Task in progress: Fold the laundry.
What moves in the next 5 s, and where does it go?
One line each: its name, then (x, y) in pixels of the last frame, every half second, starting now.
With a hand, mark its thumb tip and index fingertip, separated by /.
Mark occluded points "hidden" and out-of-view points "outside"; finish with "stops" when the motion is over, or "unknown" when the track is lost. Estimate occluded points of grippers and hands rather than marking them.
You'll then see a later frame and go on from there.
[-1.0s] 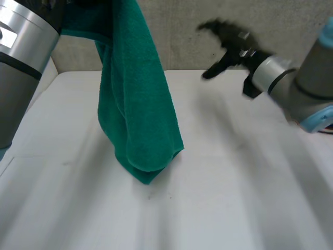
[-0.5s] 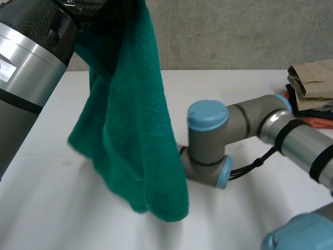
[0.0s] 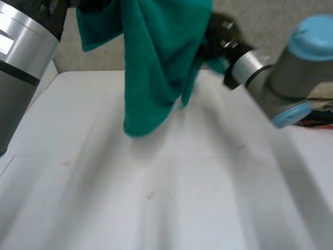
green towel: (153, 52) (187, 155) (194, 163) (195, 164) (198, 159) (212, 129) (196, 103) (187, 110) (178, 117) (174, 120) (174, 121)
left robot hand: outside (142, 142)/(153, 119) (122, 153)/(135, 118) (120, 165)/(130, 141) (122, 146)/(129, 132) (98, 81)/(104, 67) (96, 40)/(102, 26) (95, 77)/(102, 60) (95, 114)/(102, 93) (95, 134)/(103, 112) (94, 144)/(104, 123)
right robot hand: (197, 55)/(197, 39) (232, 160)/(216, 140) (257, 171)/(239, 129) (266, 175)/(250, 144) (270, 151)/(261, 137) (293, 84)/(287, 73) (272, 63)/(268, 49) (259, 103)/(254, 84) (245, 143)/(241, 120) (242, 156)/(239, 137) (246, 154)/(243, 140)

